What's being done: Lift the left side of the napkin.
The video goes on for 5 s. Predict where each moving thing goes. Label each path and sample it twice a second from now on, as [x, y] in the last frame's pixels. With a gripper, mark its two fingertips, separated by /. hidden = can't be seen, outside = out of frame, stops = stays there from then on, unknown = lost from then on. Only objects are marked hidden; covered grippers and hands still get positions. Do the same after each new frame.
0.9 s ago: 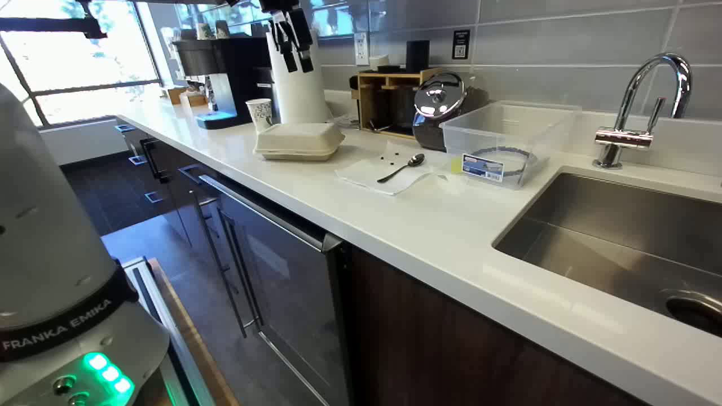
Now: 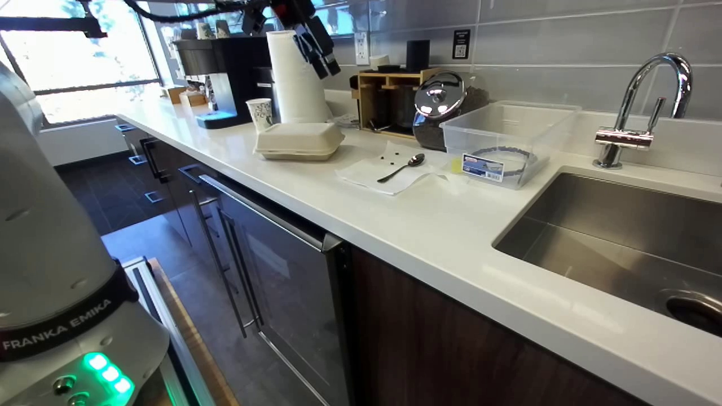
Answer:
gripper: [337, 73]/[325, 78] [365, 85]/[356, 101] [381, 122]/[369, 139] [385, 123]/[373, 141] [391, 135]/[373, 151] [391, 141]/[371, 156] [386, 143]/[366, 157] [391, 146]/[370, 160] stops

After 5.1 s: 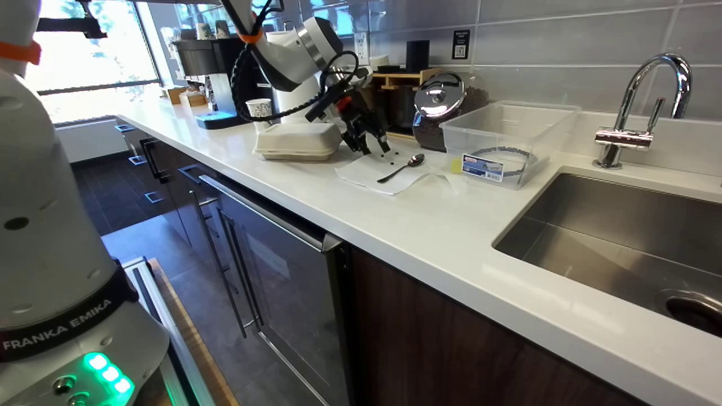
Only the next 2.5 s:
gripper: [387, 150]/[373, 159] [390, 146]/[376, 154] [402, 142]/[390, 148] [409, 145]/[397, 150] [394, 135]/[375, 144] [371, 129]/[352, 131]

